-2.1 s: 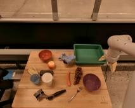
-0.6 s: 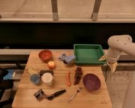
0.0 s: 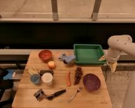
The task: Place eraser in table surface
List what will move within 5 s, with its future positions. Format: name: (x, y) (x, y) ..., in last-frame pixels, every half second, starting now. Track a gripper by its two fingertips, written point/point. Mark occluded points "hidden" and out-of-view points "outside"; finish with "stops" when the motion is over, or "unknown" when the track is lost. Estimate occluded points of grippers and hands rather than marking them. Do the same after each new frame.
robot's right gripper: (102, 61)/(115, 71) (98, 60)/(111, 69) (83, 59)/(97, 66) (66, 66)/(81, 68) (64, 67)/(80, 69) (60, 65)/(75, 65) (46, 64)/(60, 60) (40, 66)/(54, 59) (40, 69)/(53, 61) (42, 69)/(55, 62) (44, 70)/(56, 65)

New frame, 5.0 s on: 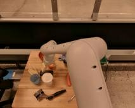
black eraser: (47, 73) (47, 73) (47, 73) (46, 73) (45, 73) (44, 73) (43, 70) (42, 64) (44, 58) (46, 60) (46, 63)
robot's right gripper: (44, 70)/(56, 65) (43, 71)/(55, 66) (43, 72)/(55, 67) (44, 75)/(55, 70) (46, 74)/(50, 72) (48, 73)/(48, 72) (48, 71)/(49, 71) (48, 65)/(49, 65) (50, 58)/(51, 58) (52, 60)/(52, 60) (52, 63)/(53, 63)

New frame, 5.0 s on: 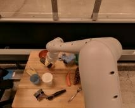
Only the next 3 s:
black eraser: (46, 63) (43, 66) (38, 70) (40, 71) (42, 72) (45, 73) (45, 73)
robot's right gripper: (52, 63)/(53, 63) (49, 66)/(50, 66) (44, 70)/(45, 70) (43, 73)/(48, 72) (41, 74)/(53, 70) (42, 71)/(55, 68) (44, 68)/(57, 65)

